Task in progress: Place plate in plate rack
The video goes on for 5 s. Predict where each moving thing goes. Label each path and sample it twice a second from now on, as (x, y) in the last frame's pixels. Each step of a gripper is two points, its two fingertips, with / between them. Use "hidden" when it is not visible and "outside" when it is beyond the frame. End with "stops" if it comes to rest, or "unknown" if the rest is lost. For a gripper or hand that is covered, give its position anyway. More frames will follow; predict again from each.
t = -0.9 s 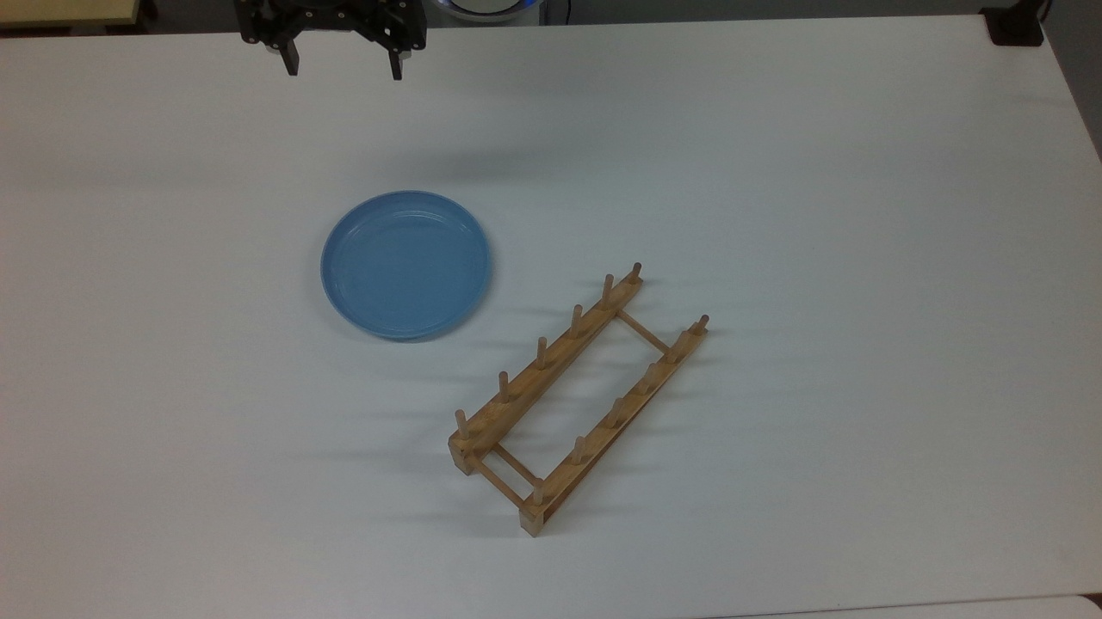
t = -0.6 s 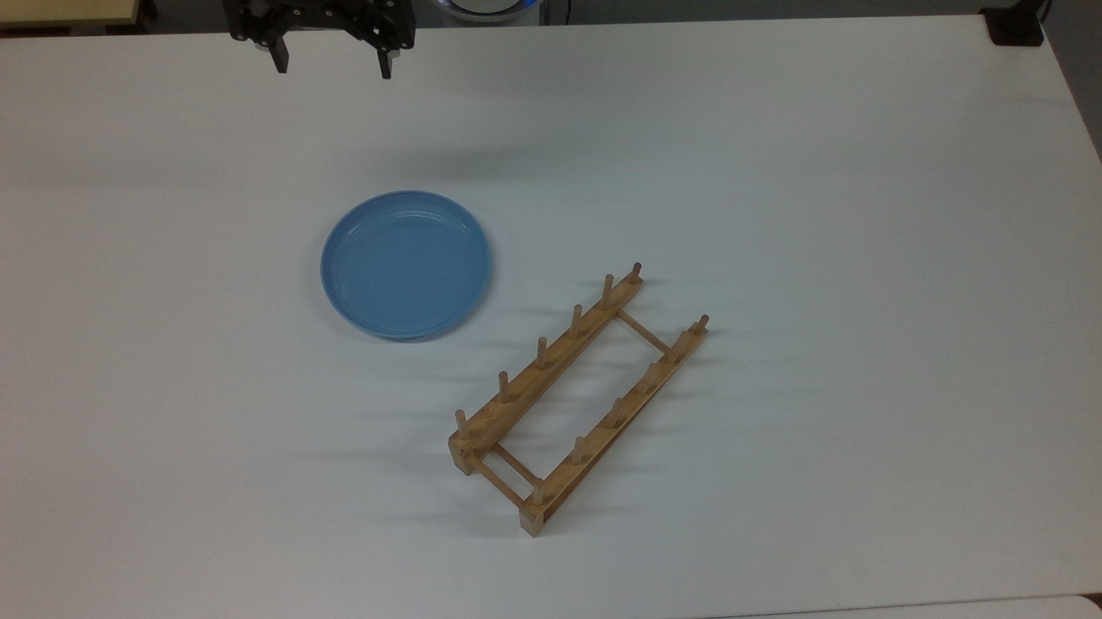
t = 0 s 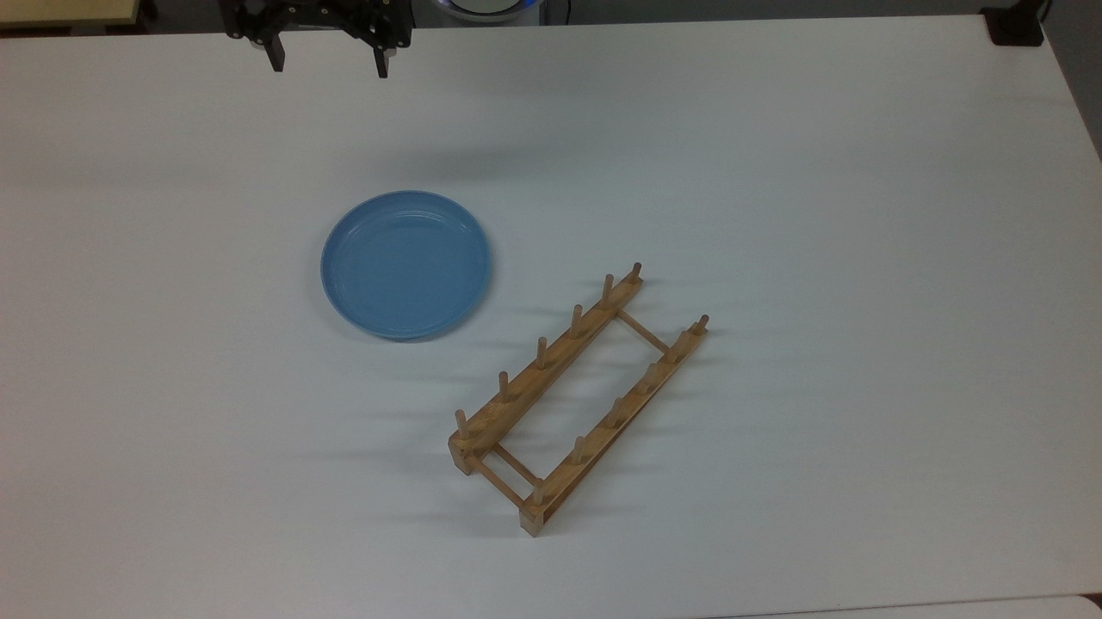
blue plate: (405, 265) (405, 265) (405, 265) (405, 265) (405, 265) (405, 265) (405, 265) (408, 273) (406, 273) (389, 269) (364, 224)
gripper: (287, 67)/(380, 74) (289, 70)/(382, 77) (271, 137)/(360, 146) (267, 222)/(347, 225) (290, 258)/(355, 258) (300, 276)/(357, 275) (314, 278)/(345, 278) (324, 279)/(333, 279) (323, 280)/(329, 279) (303, 266)/(307, 266) (252, 206)/(257, 206)

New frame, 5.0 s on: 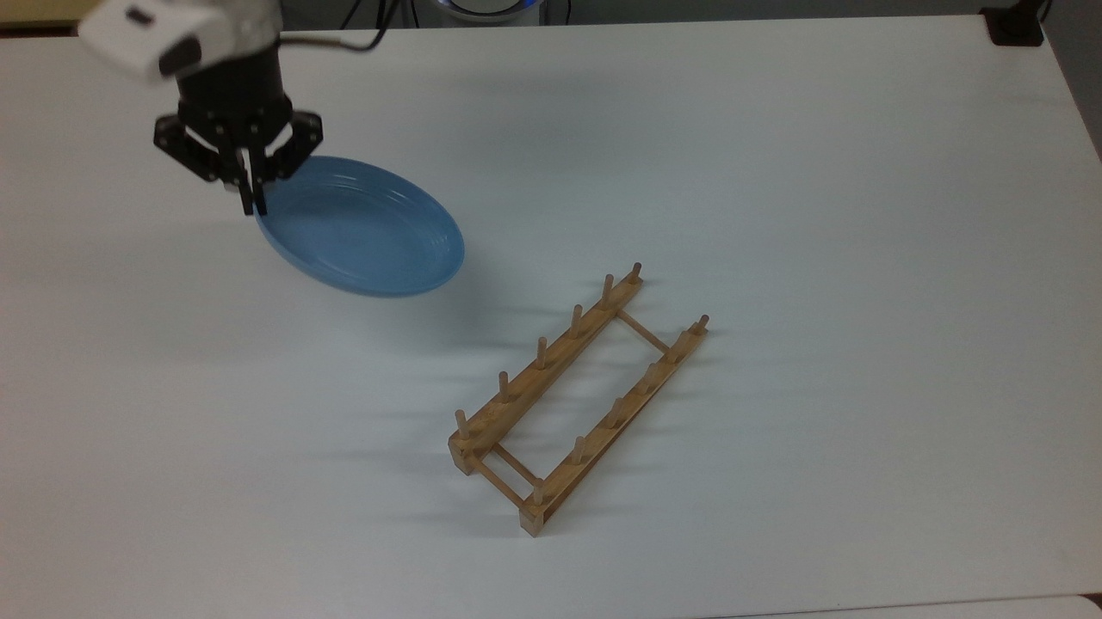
blue plate: (360, 225) (424, 206) (529, 203) (592, 205) (636, 209) (659, 225) (655, 244) (624, 258) (612, 281) (611, 296) (620, 309)
gripper: (254, 211)/(259, 210) (303, 174)/(309, 174) (405, 161)/(411, 161) (512, 156)/(516, 157) (572, 163)/(576, 164) (615, 184)/(618, 185) (624, 199)/(627, 201) (578, 200)/(581, 202) (572, 237)/(575, 239) (582, 246)/(593, 253) (588, 219)/(634, 252)

